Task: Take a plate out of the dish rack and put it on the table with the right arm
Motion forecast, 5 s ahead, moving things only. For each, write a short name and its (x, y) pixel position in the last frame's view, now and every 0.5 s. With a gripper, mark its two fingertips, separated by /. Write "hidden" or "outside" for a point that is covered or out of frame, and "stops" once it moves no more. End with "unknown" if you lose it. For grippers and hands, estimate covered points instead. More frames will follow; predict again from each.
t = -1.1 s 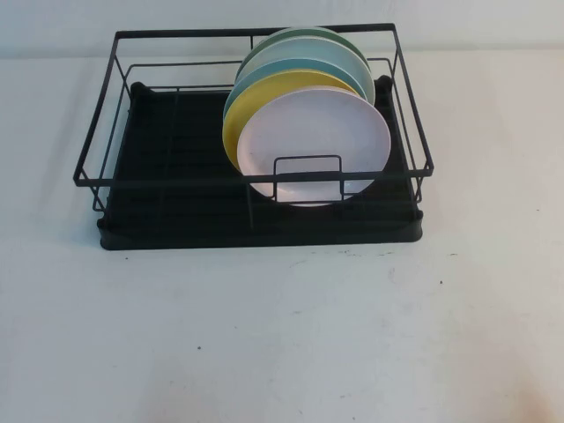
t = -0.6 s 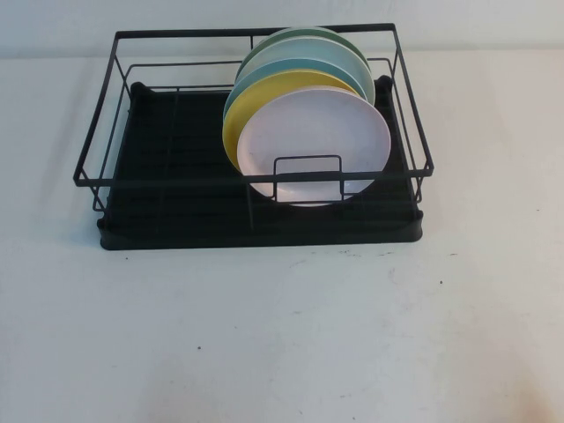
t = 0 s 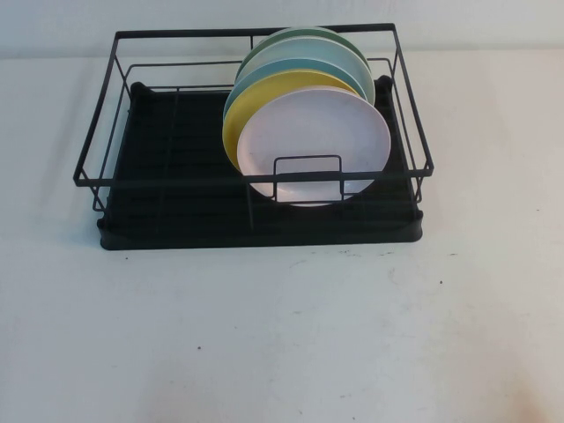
pale pink plate: (314, 146) (314, 146) (314, 146) (314, 146) (314, 146) (314, 146) (314, 146) (314, 146) (314, 144) (314, 109) (311, 42)
robot's right gripper: outside outside outside outside (421, 120)/(421, 120) (375, 114)/(393, 97) (374, 117)/(393, 97) (359, 122)/(376, 104) (362, 122)/(371, 112) (375, 90)/(377, 87) outside

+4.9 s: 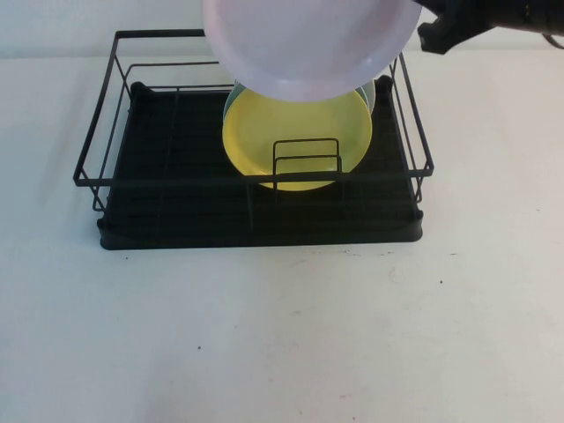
pale pink plate: (312, 10) (309, 173) (308, 304) (317, 308) (318, 304) (314, 303) stops
robot's right gripper: outside (392, 128)/(393, 128) (389, 297)/(391, 297) (389, 312)/(391, 312) (382, 292)/(402, 297) (393, 296)/(395, 296) (454, 284)/(454, 284) (511, 286)/(511, 286) outside outside outside

